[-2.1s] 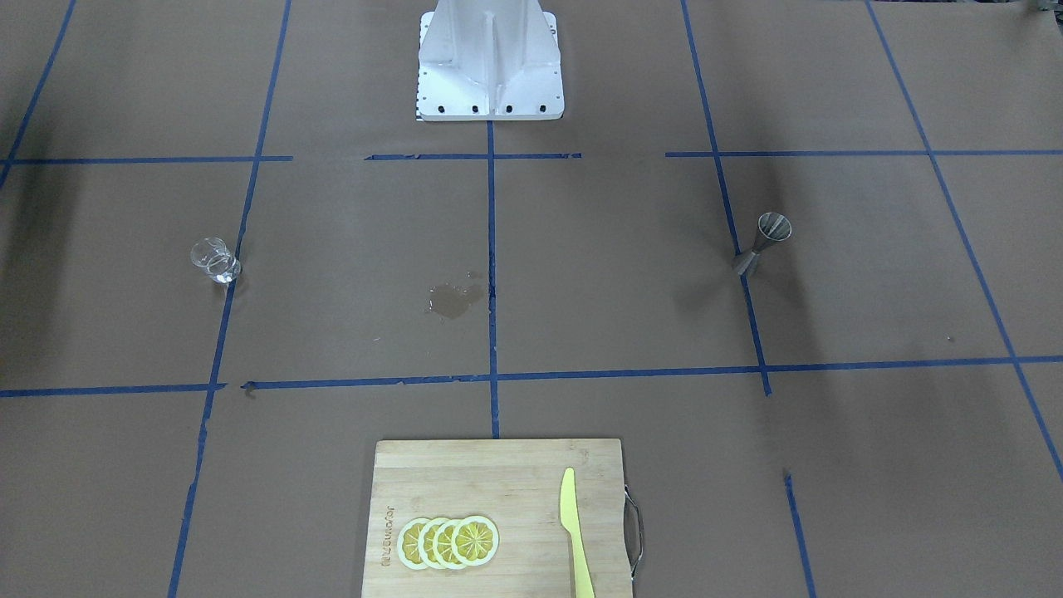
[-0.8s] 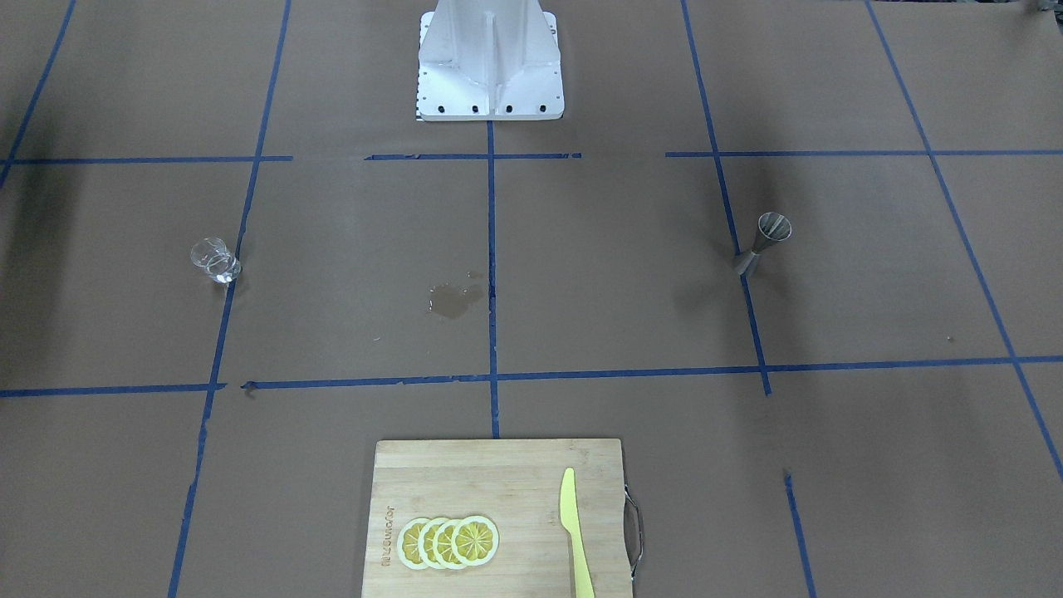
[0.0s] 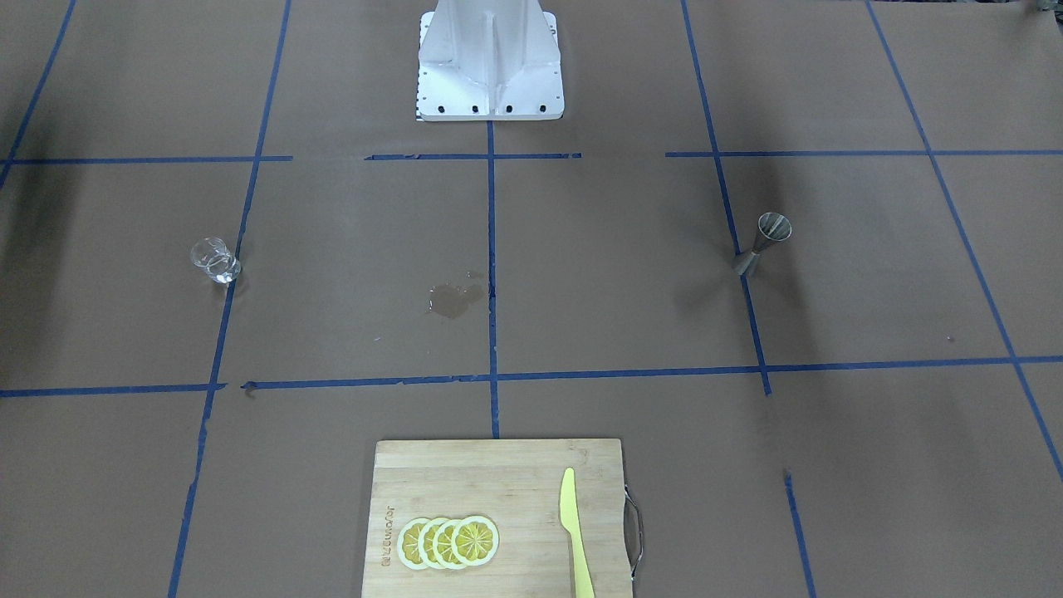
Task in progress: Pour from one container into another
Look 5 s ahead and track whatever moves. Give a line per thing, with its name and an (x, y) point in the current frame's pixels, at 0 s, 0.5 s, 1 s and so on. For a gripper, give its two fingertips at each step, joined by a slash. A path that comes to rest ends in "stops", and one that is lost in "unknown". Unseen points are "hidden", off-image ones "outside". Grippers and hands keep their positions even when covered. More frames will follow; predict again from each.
robot's left gripper: outside outside/(1020, 257) (951, 267)/(898, 261) (894, 226)/(847, 219) (853, 215)/(804, 207) (845, 203)/(790, 198) (808, 208)/(755, 203) (797, 209)/(742, 203) (788, 222)/(735, 219) (787, 232)/(734, 230) (778, 236)/(725, 234)

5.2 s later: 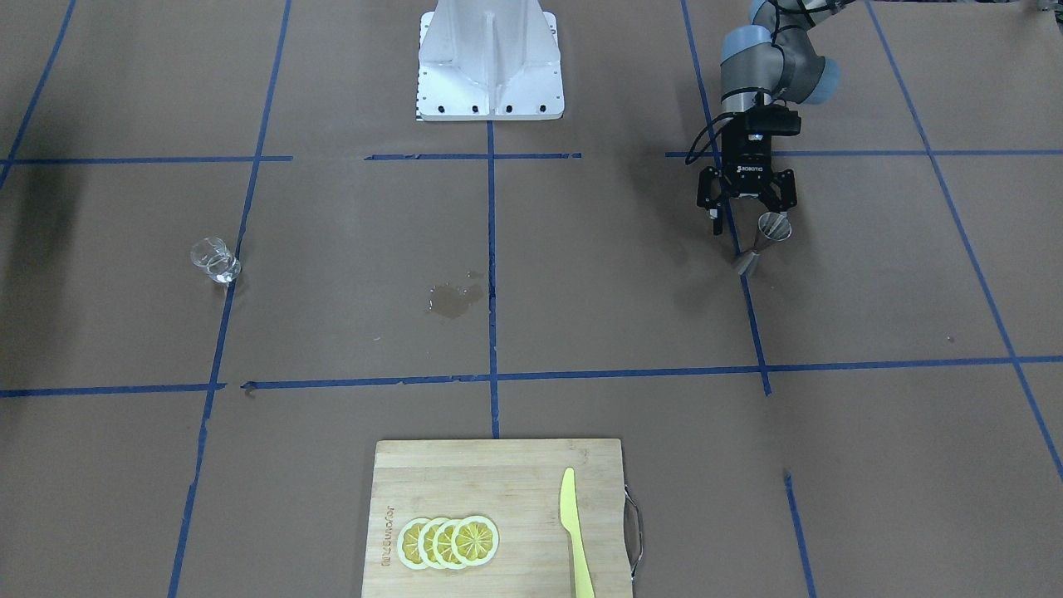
steel double-cone jigger: (762, 243) (762, 243) (762, 243) (763, 242) (764, 240) (766, 238) (753, 234) (739, 229) (709, 226) (669, 223) (667, 225)
robot's left gripper: (773, 238)/(720, 237) (784, 246)/(731, 247) (794, 258)/(740, 260) (776, 262)/(729, 263) (766, 266)/(745, 266) (769, 265)/(756, 265) (760, 267)/(747, 266) (751, 264)/(737, 262) (691, 257)/(677, 254) (666, 256)/(651, 253) (666, 259)/(651, 256)
robot's right gripper: outside outside outside outside outside outside outside outside outside (41, 276)/outside (133, 236)/(72, 255)

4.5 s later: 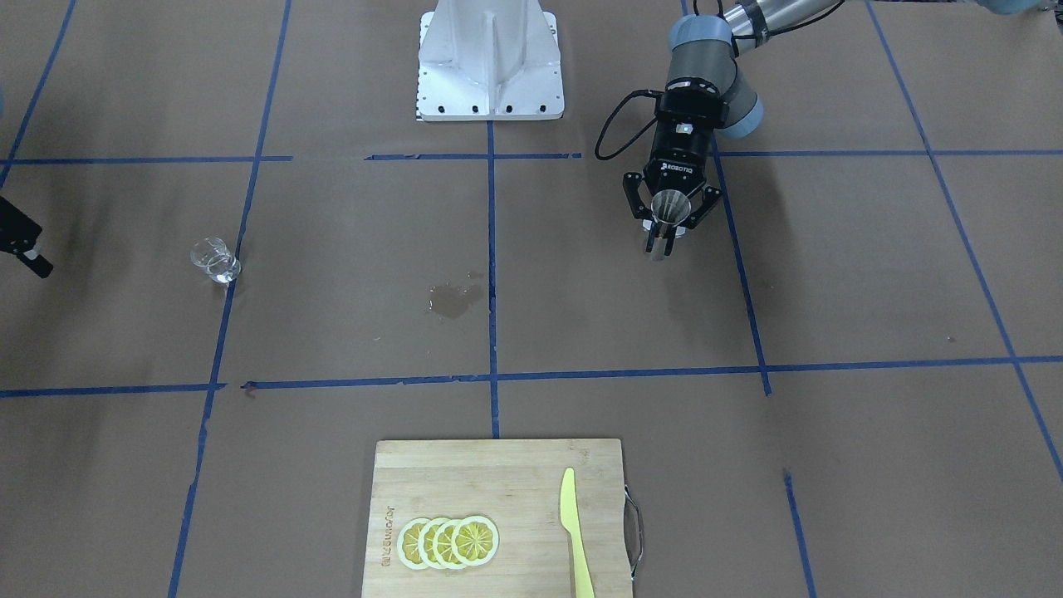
robot's right gripper: (49, 273)/outside (138, 234)/(77, 252) (204, 217)/(143, 231) (237, 201)/(175, 210) (251, 220)/(191, 226) (260, 231)/(201, 236) (253, 245)/(193, 248) (252, 259)/(192, 261) (249, 266)/(189, 267) stops

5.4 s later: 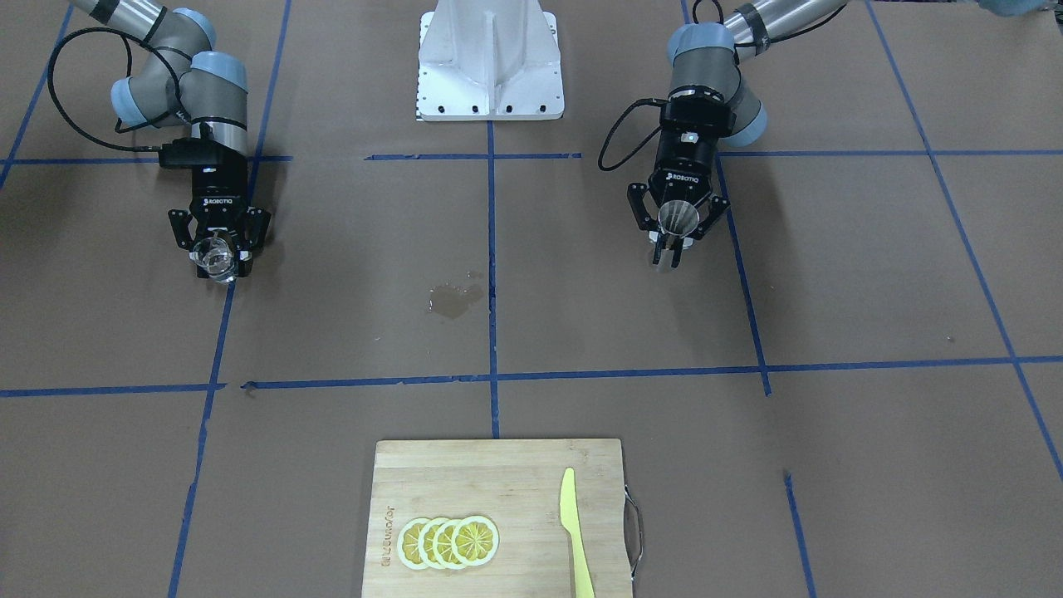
small clear glass cup: (216, 261) (225, 256) (245, 242) (281, 212) (331, 169) (380, 126) (394, 125) (404, 128) (413, 132) (417, 129) (418, 123)
steel double-cone jigger: (673, 233) (671, 231) (657, 235) (625, 235) (581, 225) (538, 215) (518, 207) (502, 199) (485, 191) (477, 190) (470, 190)
robot's left gripper: (673, 268)/(658, 265) (672, 267)/(657, 264) (657, 267)/(642, 264) (613, 273)/(599, 268) (552, 257)/(540, 250) (523, 247)/(512, 237) (499, 231)/(489, 221) (488, 220)/(478, 211) (471, 216)/(462, 207) (464, 217)/(455, 208) (455, 218)/(446, 209)
robot's right gripper: (238, 279)/(204, 280) (242, 277)/(210, 278) (264, 259)/(230, 262) (309, 240)/(274, 245) (371, 193)/(335, 201) (409, 140)/(373, 151) (445, 123)/(407, 132) (441, 136)/(404, 145) (438, 154)/(400, 161) (443, 146)/(404, 150) (444, 145)/(406, 147)

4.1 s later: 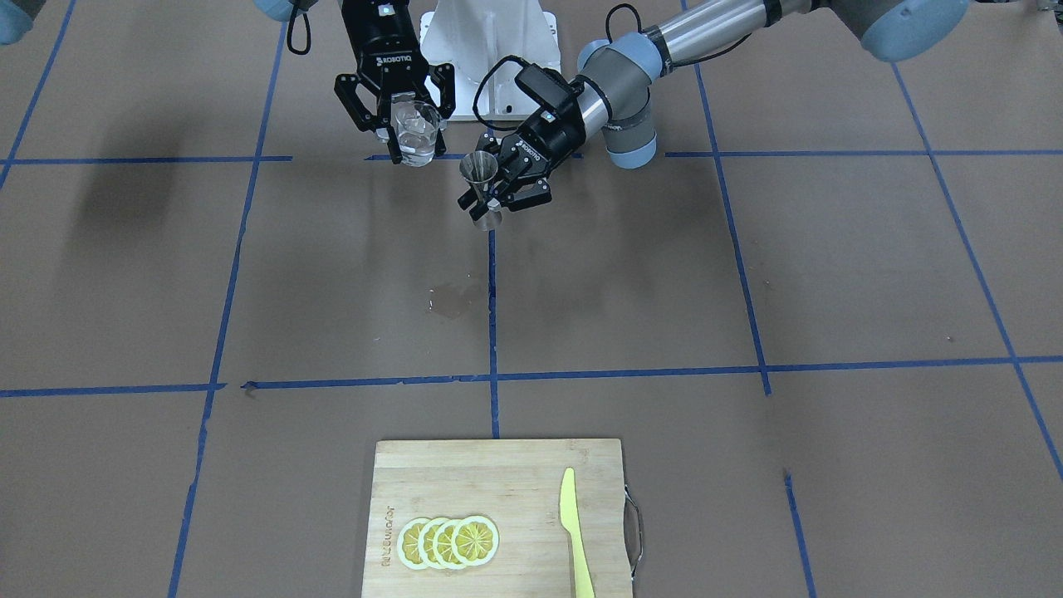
steel double-cone jigger: (482, 189) (475, 190) (469, 191) (463, 191) (462, 190) stops
robot's left gripper: (470, 217)/(461, 208) (462, 217)/(453, 208) (453, 218)/(444, 209) (451, 219)/(442, 210) (450, 218)/(441, 209) (448, 217)/(439, 208) stops

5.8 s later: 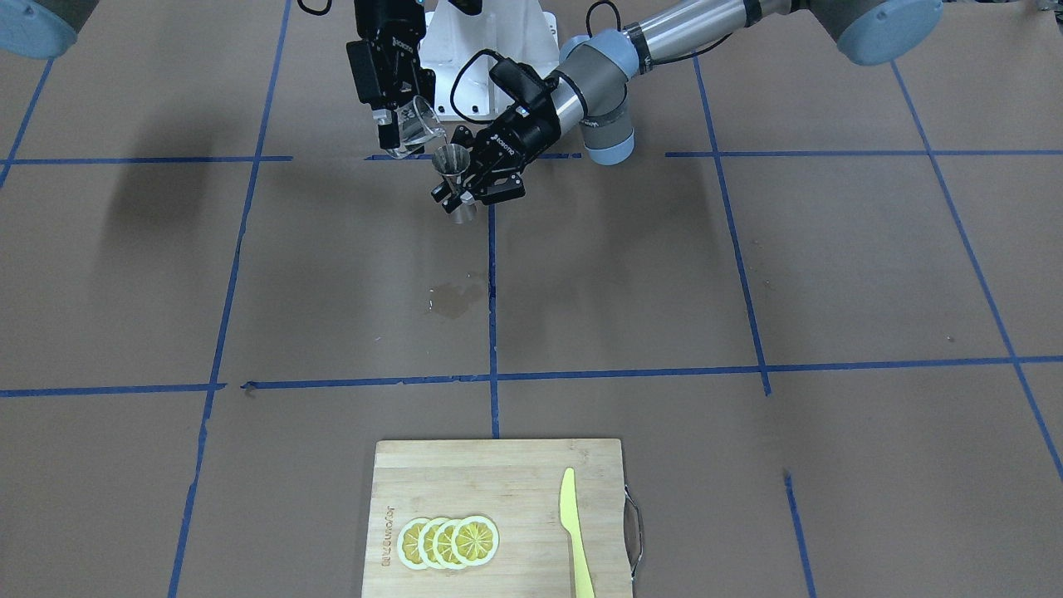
small clear glass cup: (417, 128) (416, 129) (416, 127) (420, 119) (424, 112) (391, 132) (346, 162) (297, 202) (258, 238) (246, 243) (234, 248)
steel double-cone jigger: (457, 183) (457, 182) (457, 181) (459, 180) (461, 180) (496, 188) (542, 199) (596, 216) (678, 232) (800, 235) (912, 238)
robot's left gripper: (443, 210)/(434, 201) (443, 209)/(434, 200) (443, 208)/(434, 199) (443, 207)/(434, 198) (444, 205)/(434, 196) (484, 217)/(473, 208) (542, 231)/(529, 224) (580, 245)/(566, 239) (676, 276)/(660, 273) (836, 285)/(820, 284) (918, 269)/(901, 269)
robot's right gripper: (414, 153)/(392, 148) (413, 154)/(392, 148) (414, 153)/(393, 147) (430, 147)/(403, 144) (441, 137)/(408, 136) (419, 135)/(380, 137) (365, 165)/(324, 169) (315, 232)/(277, 236) (273, 262)/(235, 265) (260, 269)/(222, 270) (258, 271)/(219, 273)

